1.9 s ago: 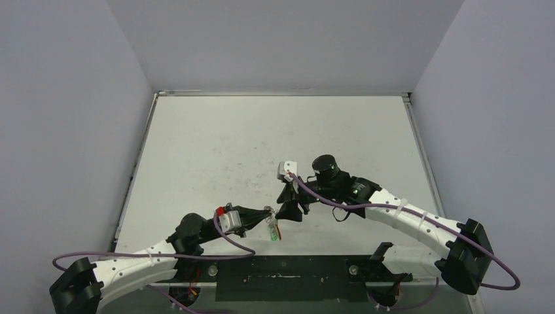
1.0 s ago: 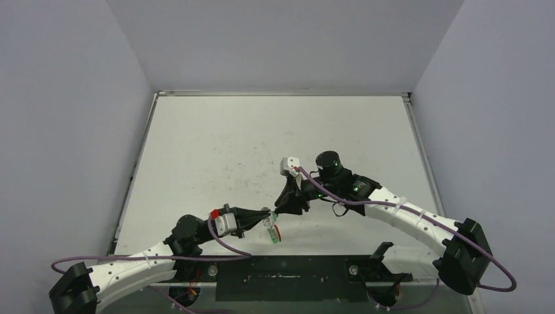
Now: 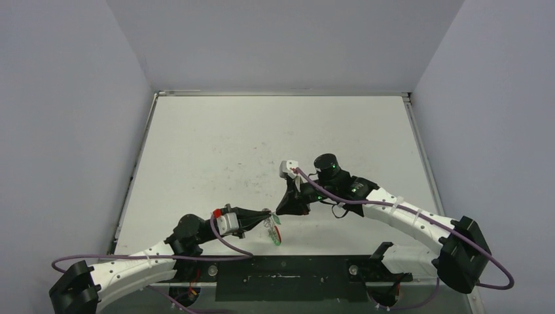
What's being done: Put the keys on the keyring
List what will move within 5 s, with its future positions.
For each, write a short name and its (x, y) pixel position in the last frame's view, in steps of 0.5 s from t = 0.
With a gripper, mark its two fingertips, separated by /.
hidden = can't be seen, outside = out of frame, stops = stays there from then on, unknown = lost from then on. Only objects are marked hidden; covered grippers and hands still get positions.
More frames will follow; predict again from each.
robot's left gripper: (271, 214)/(271, 214) (271, 213)/(271, 213) (271, 213)/(271, 213) (271, 213)/(271, 213) (271, 213)/(271, 213) (271, 214)/(271, 214) (271, 213)/(271, 213) (271, 214)/(271, 214) (271, 214)/(271, 214) (263, 205)/(267, 216) (267, 208)/(270, 218)

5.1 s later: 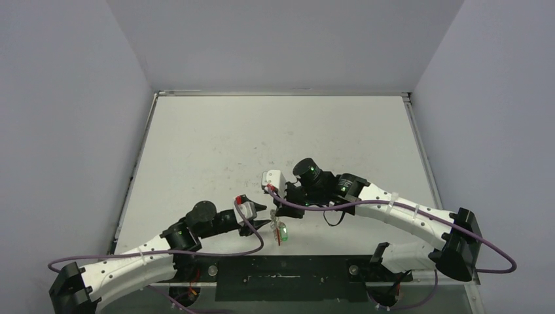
robot's right gripper: (275, 214)/(275, 214) (275, 213)/(275, 213) (274, 214)/(274, 214) (273, 210)/(273, 210) (276, 207)/(276, 207) (275, 210)/(275, 210) (274, 212)/(274, 211) (278, 212)/(280, 207) (275, 211)/(276, 205) (273, 213)/(273, 213) (277, 211)/(281, 201)

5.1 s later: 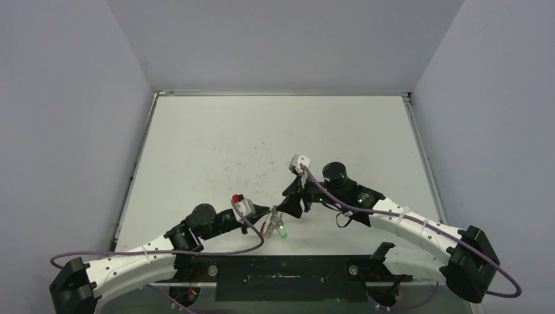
key with green tag: (276, 218) (272, 219) (271, 218) (269, 218) (268, 220) (264, 222) (266, 222) (270, 223) (270, 223) (271, 220) (276, 213)
robot's right gripper: (277, 207)/(281, 196) (274, 210)/(276, 205) (272, 210)/(272, 210) (271, 212)/(271, 212) (270, 213)/(270, 213) (267, 219)/(267, 219) (270, 216)/(272, 209) (272, 218)/(273, 214) (271, 218)/(272, 215) (269, 215)/(269, 215) (273, 209)/(273, 209)

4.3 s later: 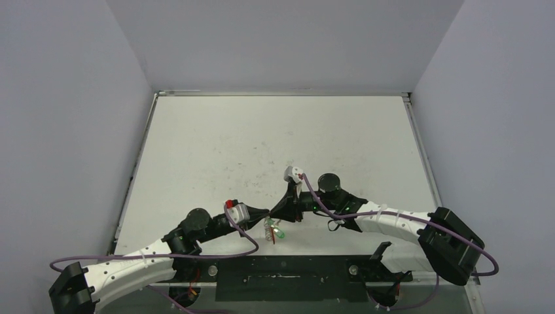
large metal keyring with red grip: (270, 227) (273, 222) (276, 216) (279, 211) (282, 210) (280, 207) (277, 207) (276, 210) (276, 213) (276, 217) (277, 220)
key with green tag: (278, 232) (280, 231) (281, 229) (282, 227) (281, 221) hidden (272, 218) (272, 219) (272, 222) (273, 226) (273, 228)
key with green tag: (269, 222) (274, 216) (279, 209) (284, 204) (287, 204) hidden (280, 206) (280, 207) (280, 210) (282, 217) (283, 220)
robot's left gripper: (271, 212)/(271, 212) (270, 211)/(270, 211) (264, 203)/(269, 213) (266, 200)/(277, 215) (269, 191)/(282, 203) (285, 192)/(294, 199) (282, 194)/(283, 195) (282, 196)/(282, 196) (284, 202)/(284, 203) (286, 208)/(286, 209) (287, 211)/(287, 211)
robot's right gripper: (270, 215)/(270, 214) (271, 214)/(271, 214) (283, 202)/(283, 202) (283, 194)/(283, 194) (284, 196)/(284, 196) (284, 195)/(284, 195) (285, 194)/(285, 194) (277, 195)/(281, 191) (281, 203)/(284, 196) (282, 212)/(282, 206) (279, 213)/(279, 209)

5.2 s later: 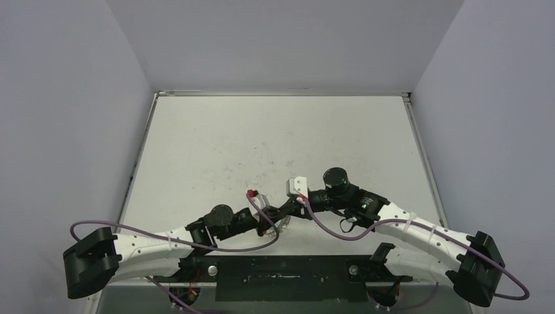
large metal keyring with red grip: (277, 220) (276, 218) (273, 213) (271, 211) (297, 198) (300, 185) (296, 181) stops
key with green tag: (273, 229) (276, 226) hidden hidden (312, 207) (307, 205) stops
key with green tag: (283, 220) (280, 218) (278, 209) (277, 204) (301, 201) stops
robot's left gripper: (286, 213)/(287, 213) (285, 210)/(285, 211) (281, 206)/(281, 207) (279, 202)/(280, 206) (266, 192)/(281, 214) (258, 191)/(276, 207) (226, 173)/(247, 179) (191, 174)/(216, 175) (183, 174)/(206, 173) (179, 166)/(201, 164) (178, 164)/(201, 162)
robot's right gripper: (278, 212)/(278, 212) (277, 207)/(277, 207) (278, 202)/(278, 202) (282, 196)/(282, 196) (298, 178)/(298, 178) (295, 160)/(299, 158) (317, 158)/(337, 155) (352, 172)/(378, 172) (354, 166)/(378, 168) (357, 163)/(381, 166) (360, 161)/(384, 165)

